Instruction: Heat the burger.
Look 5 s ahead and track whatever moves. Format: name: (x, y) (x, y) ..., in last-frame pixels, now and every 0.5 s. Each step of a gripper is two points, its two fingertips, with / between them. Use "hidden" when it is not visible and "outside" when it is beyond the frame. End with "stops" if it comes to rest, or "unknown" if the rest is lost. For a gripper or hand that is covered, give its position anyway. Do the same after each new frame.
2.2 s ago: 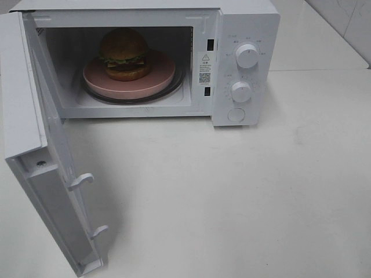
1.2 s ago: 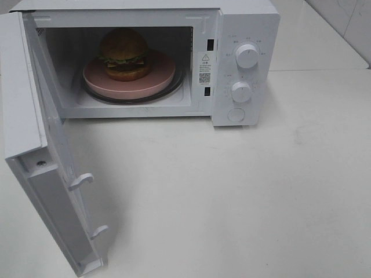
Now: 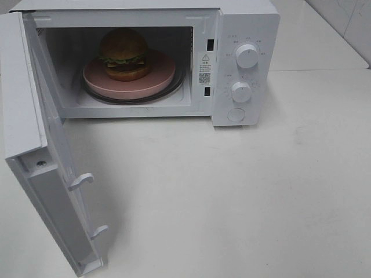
white microwave door: (46, 136) (46, 136) (46, 136) (46, 136) (46, 136) (46, 136) (51, 133) (77, 120) (103, 107) (116, 89) (121, 77)
left gripper: outside outside outside outside outside outside outside outside (89, 97)/(93, 100) (120, 74)/(123, 77) (148, 58)/(152, 60)

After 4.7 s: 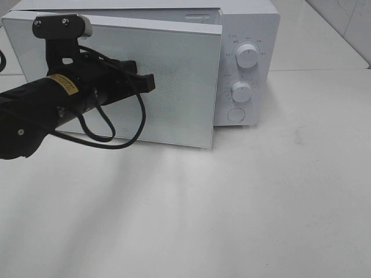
white microwave door: (119, 82) (122, 74) stops
left gripper: (132, 64)/(136, 66) (159, 54)/(163, 56) (164, 51)/(168, 53) (151, 61)/(155, 63) (152, 140)/(158, 137) (76, 153)/(82, 148) outside outside outside outside outside

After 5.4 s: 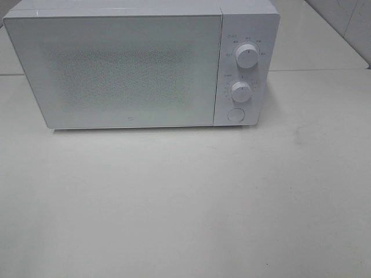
right gripper: outside outside outside outside outside outside (351, 40)/(356, 37) (320, 55)/(325, 53) (282, 81)/(288, 80) (253, 95)/(272, 94) (238, 92)/(267, 92)

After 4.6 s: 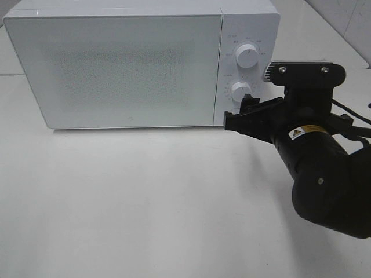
right gripper: (246, 97)/(270, 97) (235, 90)/(266, 90) (224, 83)/(262, 83) (220, 89)/(260, 89) (219, 92)/(259, 92) (228, 89)/(252, 90) (231, 88)/(250, 91) (234, 84)/(248, 96) (238, 82)/(243, 100) (242, 82)/(239, 100) (243, 82)/(237, 100)

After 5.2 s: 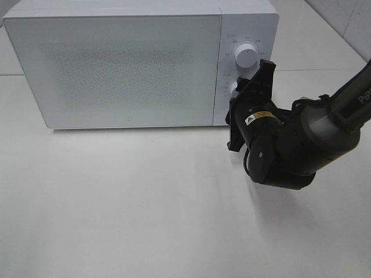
right gripper: (243, 82)/(237, 100) (241, 82)/(237, 101) (227, 78)/(231, 103) (209, 100)/(228, 80) (222, 136)/(232, 115) (241, 168)/(244, 154) (303, 169)/(301, 160) (365, 158)/(364, 153) outside outside outside

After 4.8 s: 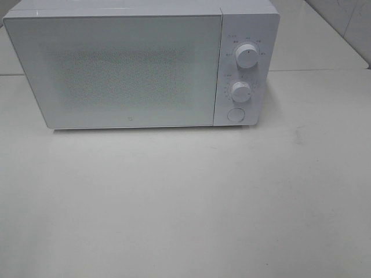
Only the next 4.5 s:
right gripper: outside outside outside outside outside (352, 62)/(358, 57) (319, 95)/(325, 92) (273, 109)/(278, 107) (249, 117)/(254, 116) (255, 119)/(257, 122)

